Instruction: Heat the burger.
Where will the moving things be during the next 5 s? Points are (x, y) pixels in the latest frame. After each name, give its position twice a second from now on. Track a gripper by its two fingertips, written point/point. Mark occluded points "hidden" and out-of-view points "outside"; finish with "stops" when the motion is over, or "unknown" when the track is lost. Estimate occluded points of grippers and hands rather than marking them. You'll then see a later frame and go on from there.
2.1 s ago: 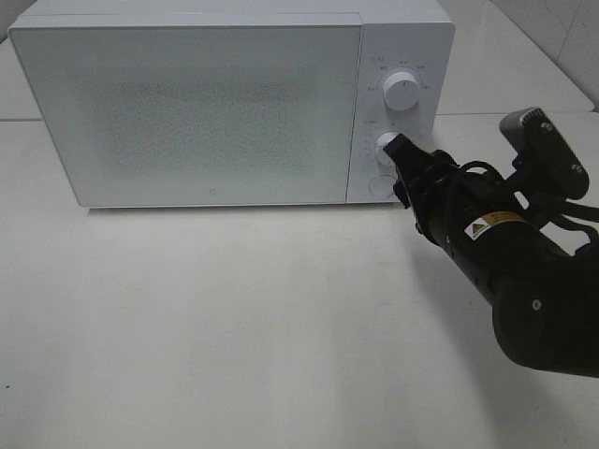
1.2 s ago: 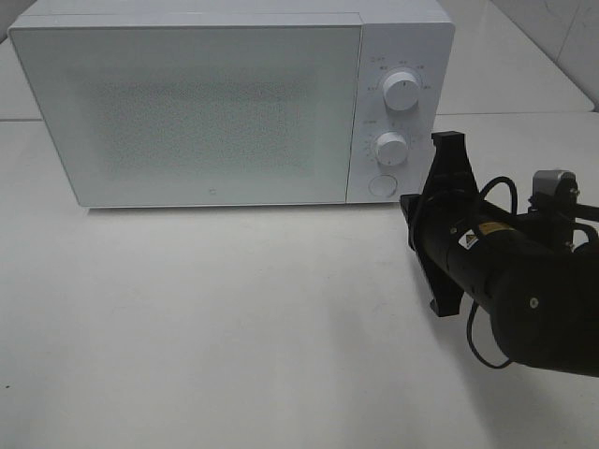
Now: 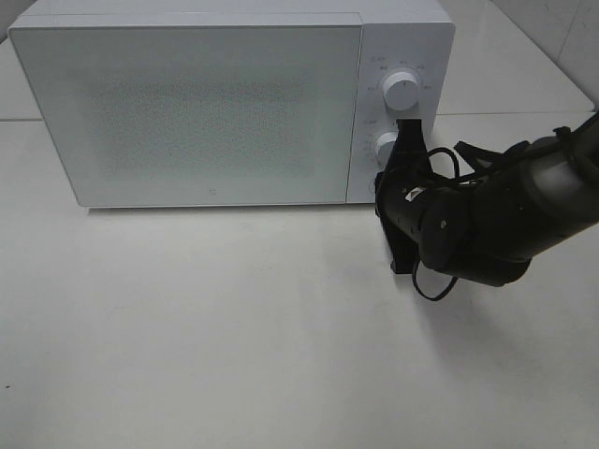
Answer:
white microwave door: (198, 116) (197, 122) (195, 128) (193, 134) (133, 189) (83, 213) stops
right gripper: (380, 181)/(381, 189) (380, 181)/(381, 189) (379, 181)/(380, 189) (379, 181)/(380, 189) (378, 181)/(379, 189) (379, 180)/(380, 188) (390, 178)/(391, 187) (383, 199)/(385, 206) (354, 194)/(380, 238) (361, 210)/(388, 257) (379, 236)/(398, 271)

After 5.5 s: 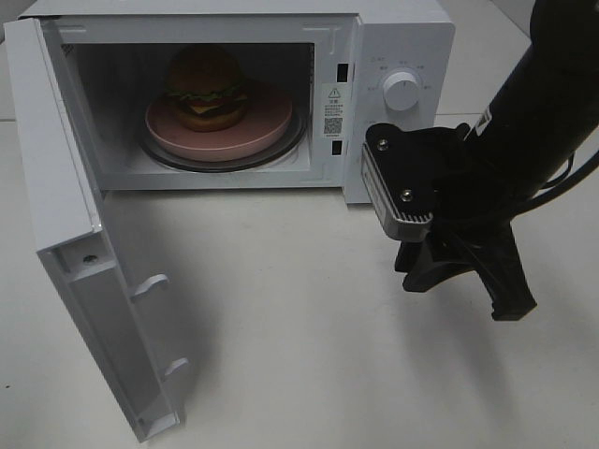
pink plate: (219, 120) (219, 120) (219, 120) (219, 120) (219, 120) (219, 120) (219, 120) (219, 120) (226, 122) (232, 124) (233, 129)
burger: (206, 88) (206, 88) (206, 88) (206, 88) (206, 88) (206, 88) (206, 88) (206, 88) (214, 91) (222, 94) (223, 97)
right gripper: (397, 261)/(408, 285) (408, 230)/(417, 255) (373, 198)/(379, 221) (307, 166)/(310, 185) (274, 165)/(276, 186) (246, 161)/(248, 186) (226, 152)/(227, 179) (220, 146)/(221, 166) (226, 150)/(227, 166) (232, 154)/(233, 166) (237, 160)/(238, 171)

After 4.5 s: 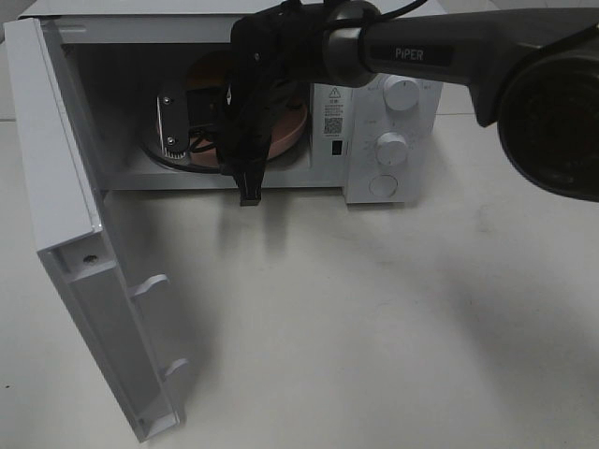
pink plate: (232, 124) (233, 129) (228, 135) (230, 142) (266, 166) (318, 181) (361, 192) (413, 195) (497, 184) (575, 186) (597, 227)
burger: (222, 94) (223, 97) (216, 100) (216, 104) (250, 126) (303, 135) (348, 142) (403, 139) (492, 128) (574, 136) (597, 152)
right gripper: (232, 154)/(233, 166) (237, 160)/(238, 171) (243, 167)/(244, 179) (260, 178)/(261, 189) (304, 204)/(305, 215) (358, 223)/(358, 235) (399, 243)/(400, 258) (450, 255)/(451, 275) (534, 247)/(536, 269) (597, 247)/(597, 266) (597, 264)/(597, 283)

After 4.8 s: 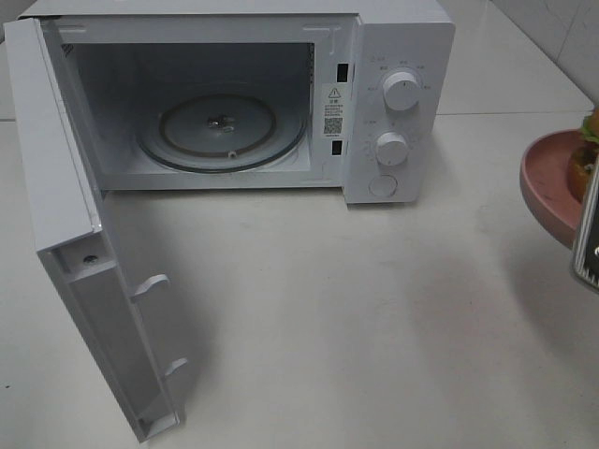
pink plate: (597, 203) (597, 262) hidden hidden hidden (597, 318) (597, 317) (597, 312) stops
right gripper: (597, 264)/(597, 283) outside (597, 318)/(597, 332) (597, 314)/(597, 327) (595, 310)/(594, 322) (584, 312)/(583, 324) (578, 311)/(576, 324) (564, 302)/(546, 327) (556, 292)/(532, 324) (549, 282)/(524, 319) (594, 309)/(554, 335)

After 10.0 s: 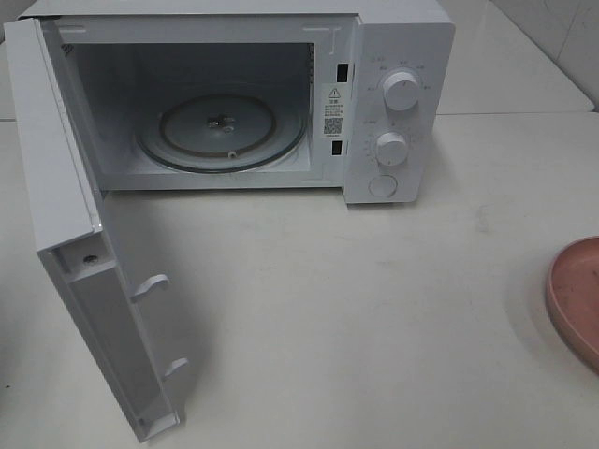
white microwave door: (80, 215) (80, 215) (80, 215) (146, 162) (198, 119) stops
left gripper: outside outside outside outside (155, 121)/(176, 162) (203, 112)/(235, 147) (242, 113)/(278, 143) (242, 117)/(279, 145) (180, 133)/(214, 167) (91, 158)/(121, 203) (21, 178)/(46, 232)

